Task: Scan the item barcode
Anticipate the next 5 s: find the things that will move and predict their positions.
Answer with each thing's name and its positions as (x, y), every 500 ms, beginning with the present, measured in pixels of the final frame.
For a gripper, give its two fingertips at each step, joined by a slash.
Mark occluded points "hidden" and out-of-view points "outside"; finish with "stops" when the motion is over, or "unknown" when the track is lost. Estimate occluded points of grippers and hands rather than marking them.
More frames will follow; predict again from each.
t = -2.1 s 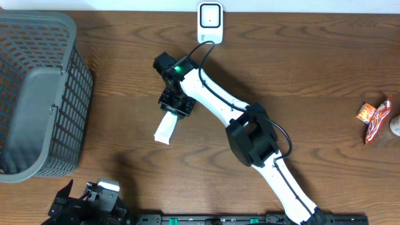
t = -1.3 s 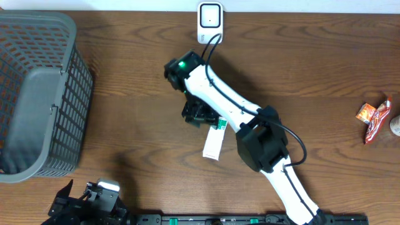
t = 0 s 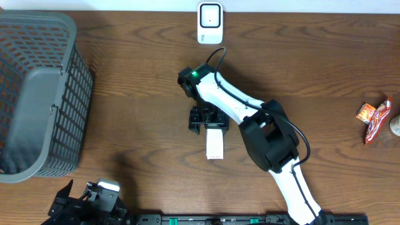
white and green box: (214, 140) (213, 140) (212, 141) (221, 138) (219, 137) (210, 136) (205, 139) (189, 126) (179, 85) (188, 29) (166, 46)
robot's right gripper: (200, 133)/(222, 134) (202, 134)/(220, 135) (205, 134)/(219, 135) (219, 136)/(229, 136) (216, 128)/(226, 128) (208, 128)/(217, 133) (203, 131)/(211, 137) (189, 117)/(195, 122) (178, 70)/(184, 75) (190, 16)/(198, 22) outside/(214, 7)

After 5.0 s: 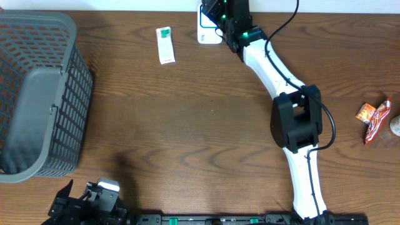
white and green box: (166, 46) (164, 46) (164, 46) (164, 46) (164, 46) hidden hidden hidden (317, 77) (367, 92) hidden
robot's right gripper: outside/(214, 7) (167, 28)/(186, 31) (153, 30)/(182, 26) (152, 54)/(177, 48) (154, 58)/(178, 53) (166, 55)/(173, 54) (186, 69)/(194, 67) (223, 73)/(232, 71) (288, 76)/(299, 77) (373, 90)/(382, 95) outside

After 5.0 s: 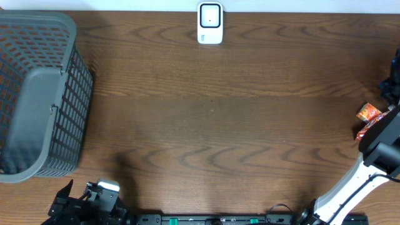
robot's left gripper: (73, 182)/(112, 192) (73, 182)/(112, 192) (73, 181)/(112, 192) (73, 182)/(112, 192) (66, 183)/(106, 192) (70, 164)/(113, 174) (35, 129)/(101, 132) (15, 74)/(82, 74) (17, 58)/(80, 56) (16, 58)/(80, 56) (11, 62)/(77, 59)
robot's right gripper: outside (397, 93)/outside outside outside (389, 8)/outside (358, 60)/outside (363, 77)/outside (371, 177)/outside (376, 187)/outside outside outside

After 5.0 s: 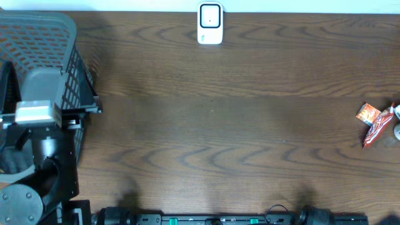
robot's left gripper: (11, 62)/(77, 59) outside/(69, 72) outside/(66, 81) outside/(66, 81) outside/(69, 81) outside/(69, 81) (38, 91)/(94, 90) (86, 80)/(129, 87) (87, 114)/(127, 115) (95, 128)/(129, 126) (95, 129)/(129, 127)
robot's right gripper: outside (358, 124)/(377, 131) (333, 119)/(344, 130) (324, 122)/(338, 135) (308, 121)/(324, 131) (290, 124)/(306, 130) stops

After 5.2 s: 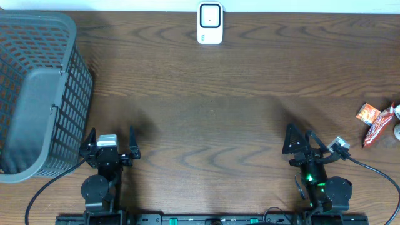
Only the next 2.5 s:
robot's right gripper: (290, 124)/(306, 130) (288, 126)/(317, 127) (289, 127)/(322, 127) stops

